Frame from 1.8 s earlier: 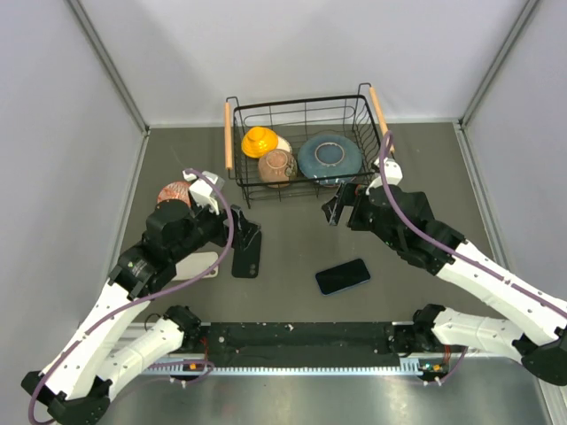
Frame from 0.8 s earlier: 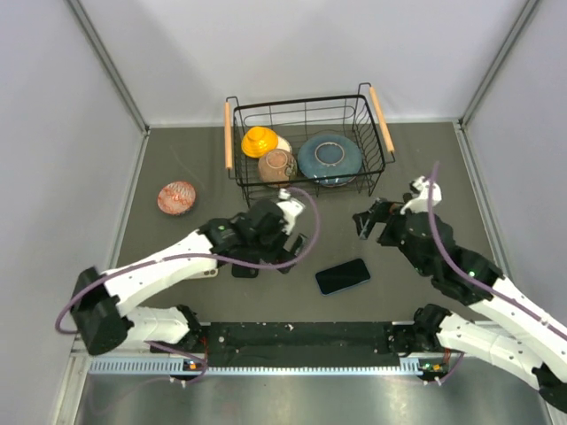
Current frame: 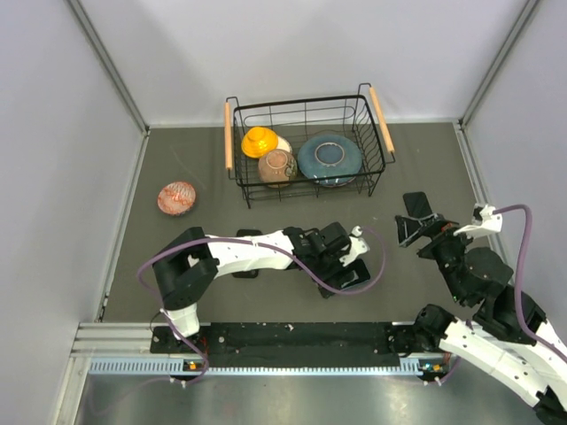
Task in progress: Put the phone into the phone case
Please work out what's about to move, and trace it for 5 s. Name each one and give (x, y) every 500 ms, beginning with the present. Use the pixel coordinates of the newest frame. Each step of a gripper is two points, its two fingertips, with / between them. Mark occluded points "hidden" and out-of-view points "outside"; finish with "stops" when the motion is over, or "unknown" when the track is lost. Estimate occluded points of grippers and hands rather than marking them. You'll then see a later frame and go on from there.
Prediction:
black phone case: (246, 254) (246, 254) (246, 254) (246, 254) (246, 254) (246, 254) (246, 254) (246, 254) (246, 254) (251, 254) (263, 253)
robot's left gripper: (320, 268)/(334, 293) (325, 270)/(338, 296) (325, 272)/(336, 290) (318, 268)/(332, 280) (322, 272)/(336, 283) (324, 275)/(338, 284) (327, 276)/(341, 284) (283, 257)/(309, 266) (228, 245)/(257, 248) (229, 250)/(258, 252) (240, 256)/(267, 258)
robot's right gripper: (398, 214)/(425, 221) (402, 215)/(430, 222) (391, 223)/(418, 231) (371, 241)/(396, 249) (358, 268)/(367, 275) (349, 265)/(353, 270) (349, 269)/(349, 269) (353, 269)/(353, 269) stops

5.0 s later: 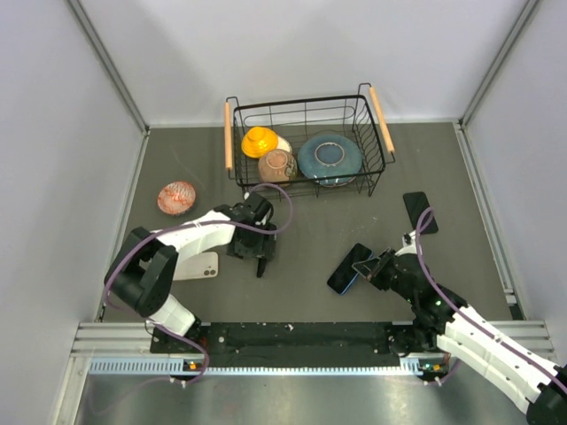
blue-edged phone: (350, 269) (351, 269) (352, 269) (352, 269) (354, 269) (360, 264) (369, 264) (372, 268) (353, 275) (324, 274) (305, 276)
black phone case: (264, 253) (275, 257) (275, 257) (275, 257) (280, 259) (293, 258) (290, 283) (295, 289) stops
robot's left gripper: (243, 257)/(269, 259) (262, 258)/(287, 261) (246, 271)/(260, 260) (257, 282)/(266, 268) (262, 281)/(265, 276) (265, 261)/(265, 261) (274, 256)/(274, 256) (294, 254)/(296, 260) (274, 198)/(298, 219) (252, 234)/(252, 234) (271, 277)/(271, 277)
robot's right gripper: (356, 266)/(356, 266) (357, 266)/(357, 266) (357, 266)/(357, 266) (358, 267)/(358, 267) (359, 266)/(359, 266) (365, 262)/(365, 262) (374, 260)/(374, 260) (376, 265)/(376, 265) (365, 265)/(365, 265) (324, 274)/(324, 274) (303, 268)/(303, 268)

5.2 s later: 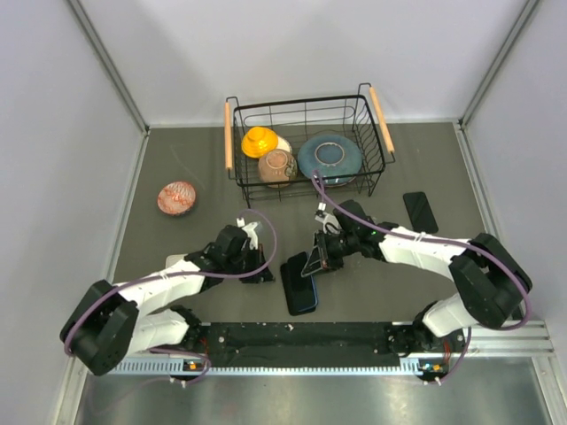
robot's left gripper: (274, 279)/(274, 279) (277, 283)/(277, 283) (283, 285)/(283, 285) (284, 285)/(284, 285) (280, 283)/(281, 283) (271, 279)/(283, 278) (281, 281)/(290, 279) (289, 283)/(293, 282) (292, 286)/(296, 285) stops
robot's right gripper: (304, 275)/(304, 275) (304, 280)/(304, 280) (301, 279)/(301, 279) (299, 280)/(299, 280) (299, 278)/(307, 278) (297, 274)/(316, 275) (295, 279)/(313, 280) stops

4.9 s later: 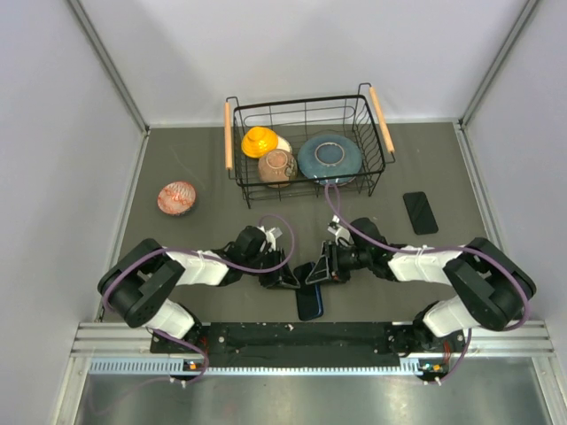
blue-edged phone: (307, 291) (308, 290) (308, 290) (308, 287) (302, 274) (297, 268) (298, 266) (299, 260) (295, 255) (292, 257) (292, 263)
black phone case: (307, 291) (308, 291) (308, 291) (308, 288) (302, 275) (297, 269) (298, 267) (299, 260) (295, 255) (292, 257) (292, 263)
robot's left gripper: (295, 287)/(299, 286) (295, 288)/(300, 286) (295, 289)/(301, 287) (290, 288)/(299, 286) (281, 270)/(295, 270) (283, 263)/(295, 263) (295, 255)/(296, 255) (294, 244)/(295, 244) (288, 244)/(289, 244) (286, 244)/(287, 243) (288, 250)/(289, 249)
robot's right gripper: (307, 281)/(312, 283) (310, 281)/(310, 281) (310, 281)/(313, 282) (312, 280)/(312, 280) (306, 263)/(306, 263) (303, 259)/(303, 259) (302, 259)/(303, 259) (306, 270)/(307, 271) (305, 275)/(306, 278) (306, 275)/(306, 275) (306, 268)/(306, 272)

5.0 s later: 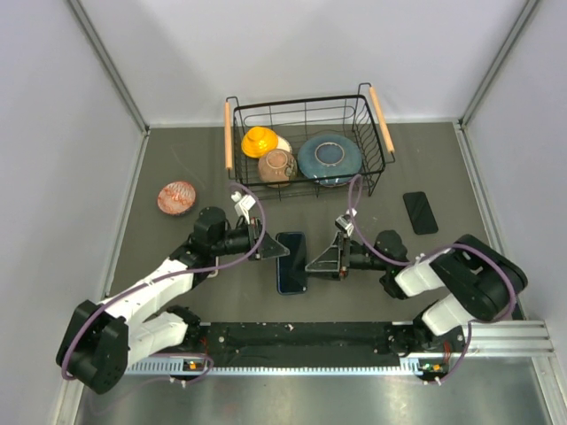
blue-edged phone: (291, 263) (291, 276) (290, 279) (290, 280) (290, 277) (294, 265) (292, 261) (288, 257) (283, 254) (280, 254) (280, 247)
black phone case: (291, 263) (291, 276) (290, 279) (290, 280) (290, 277) (294, 265) (292, 261) (288, 257) (283, 254) (280, 254) (280, 247)
robot's left gripper: (288, 251)/(289, 251) (289, 262)/(290, 262) (290, 266)/(291, 266) (290, 266)/(291, 266) (289, 267)/(290, 266) (291, 252)/(292, 252) (286, 248)/(286, 248) (282, 246)/(283, 245) (275, 243)/(276, 242) (273, 241)/(274, 240) (276, 253)/(278, 252)
robot's right gripper: (306, 267)/(306, 271) (304, 258)/(307, 255) (304, 258)/(307, 257) (307, 256)/(307, 256) (303, 257)/(309, 256) (303, 271)/(307, 270) (301, 271)/(302, 271) (298, 272)/(300, 273) (296, 273)/(298, 275) (295, 274)/(295, 274) (295, 266)/(295, 266)

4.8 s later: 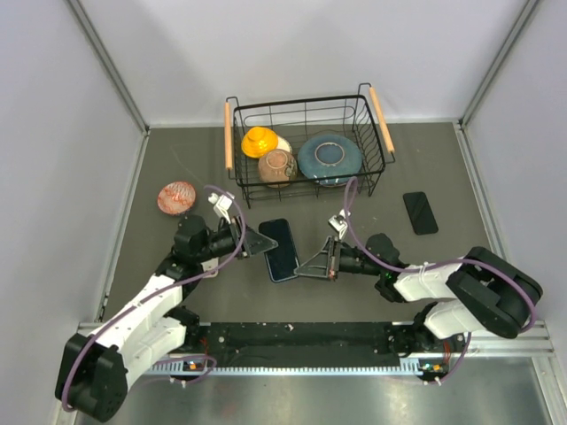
blue-edged phone: (279, 251) (282, 242) (284, 243) (291, 249) (305, 262) (310, 265) stops
black phone case: (279, 251) (282, 242) (284, 243) (291, 249) (305, 262) (310, 265) stops
cream phone case: (192, 267) (192, 267) (192, 267) (192, 267) (192, 267) hidden (183, 265) (196, 269) (214, 274) (232, 279) (235, 280)
robot's left gripper: (274, 244)/(277, 243) (275, 258)/(277, 256) (277, 258)/(277, 258) (271, 266)/(278, 263) (239, 263)/(255, 253) (208, 269)/(224, 255) (195, 260)/(212, 248) (196, 267)/(212, 259) (217, 261)/(217, 261) (250, 256)/(250, 256) (229, 230)/(248, 219)
robot's right gripper: (295, 270)/(295, 270) (295, 263)/(295, 263) (296, 265)/(296, 265) (302, 270)/(302, 270) (316, 281)/(316, 281) (318, 280)/(324, 283) (324, 273)/(336, 277) (329, 269)/(342, 272) (334, 266)/(347, 268) (334, 266)/(346, 268) (338, 268)/(350, 269)

